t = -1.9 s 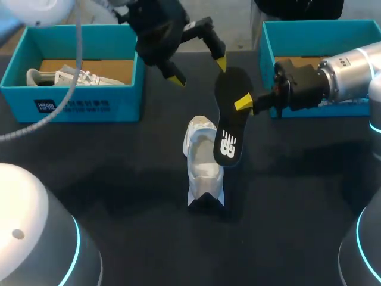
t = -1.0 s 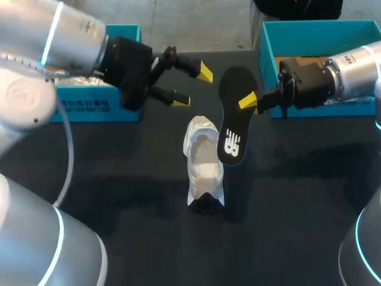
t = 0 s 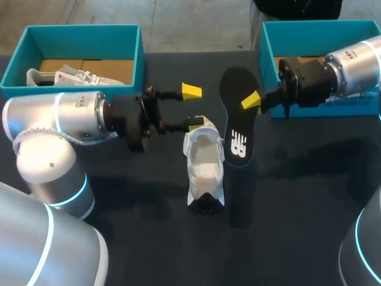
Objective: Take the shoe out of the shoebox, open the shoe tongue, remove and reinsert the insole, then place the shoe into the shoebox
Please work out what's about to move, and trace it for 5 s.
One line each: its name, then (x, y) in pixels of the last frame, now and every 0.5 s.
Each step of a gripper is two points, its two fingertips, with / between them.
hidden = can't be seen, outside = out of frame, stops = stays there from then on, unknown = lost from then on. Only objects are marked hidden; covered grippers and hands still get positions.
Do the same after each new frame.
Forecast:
black insole: (239, 114) (237, 115) (234, 117) (227, 120) (220, 123) (217, 123) (218, 122) (219, 122) (219, 123) (218, 124) (215, 127)
robot's left gripper: (202, 94)/(204, 120) (201, 96)/(205, 121) (201, 101)/(205, 125) (207, 95)/(211, 120) (211, 94)/(214, 119) (212, 101)/(214, 114) (210, 104)/(211, 112) (211, 104)/(212, 111) (213, 108)/(213, 110) (212, 111)/(213, 112) (210, 113)/(210, 115)
robot's right gripper: (243, 108)/(243, 109) (244, 107)/(244, 108) (237, 109)/(237, 110) (229, 112)/(229, 114) (221, 116)/(221, 117) (219, 116)/(220, 117) (220, 116)/(221, 117) (220, 116)/(220, 117) (220, 114)/(220, 116) (229, 103)/(233, 122) (242, 105)/(249, 128)

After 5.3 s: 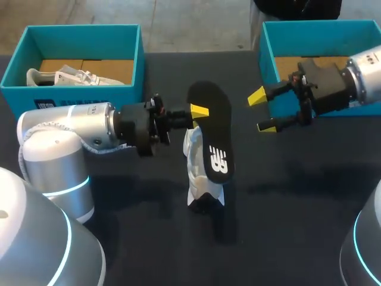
black insole: (213, 129) (213, 129) (213, 129) (213, 129) (211, 130) (202, 134) (191, 143) (190, 151) (191, 157) (192, 160) (193, 163)
robot's left gripper: (208, 113)/(209, 115) (208, 114)/(209, 116) (208, 114)/(209, 116) (208, 114)/(209, 116) (208, 114)/(208, 116) (197, 119)/(197, 121) (187, 131)/(187, 133) (187, 144)/(187, 146) (188, 152)/(189, 154) (188, 155)/(188, 157) (188, 159)/(189, 161)
robot's right gripper: (249, 104)/(258, 127) (251, 105)/(260, 128) (252, 106)/(260, 129) (252, 106)/(260, 129) (252, 106)/(260, 129) (250, 115)/(262, 138) (250, 136)/(267, 157) (245, 156)/(265, 174) (243, 174)/(265, 189) (240, 173)/(262, 189) (239, 183)/(264, 187)

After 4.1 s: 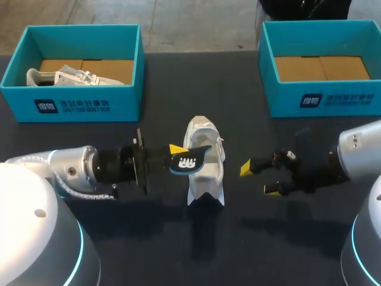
black insole: (191, 159) (192, 161) (193, 163) (194, 165) (198, 165) (202, 165) (204, 166) stops
robot's left gripper: (188, 152)/(188, 154) (188, 155)/(188, 158) (189, 160)/(189, 162) (191, 162)/(191, 165) (195, 161)/(195, 163) (201, 162)/(201, 164) (204, 163)/(204, 165) stops
robot's right gripper: (242, 174)/(264, 190) (241, 175)/(263, 189) (237, 182)/(262, 185) (229, 178)/(253, 180) (230, 185)/(254, 186) (234, 185)/(257, 183) (232, 185)/(255, 181) stops

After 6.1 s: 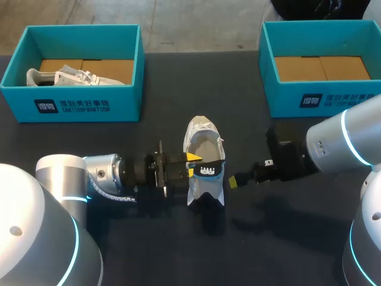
black insole: (208, 167) (208, 168) (208, 168) (208, 169) (208, 166) (208, 164) (208, 164) (207, 163) (207, 163) (206, 160) (205, 157)

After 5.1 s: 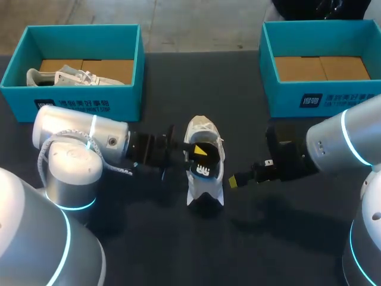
black insole: (205, 157) (205, 155) (205, 154) (204, 150) stops
robot's left gripper: (205, 156)/(204, 164) (210, 154)/(208, 164) (207, 162)/(206, 164) (208, 159)/(208, 161) (211, 149)/(209, 161) (210, 154)/(208, 161) (207, 160)/(207, 162) (209, 163)/(208, 165) (210, 160)/(209, 163) (210, 150)/(207, 164) (207, 159)/(206, 161)

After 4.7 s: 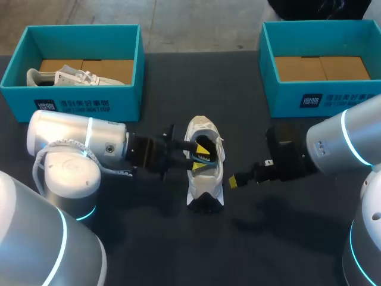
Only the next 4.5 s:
robot's left gripper: (208, 154)/(206, 162) (208, 163)/(208, 165) (209, 164)/(208, 165) (210, 151)/(208, 164) (206, 155)/(205, 163) (206, 167)/(205, 169) (208, 163)/(206, 169) (206, 153)/(203, 167) stops

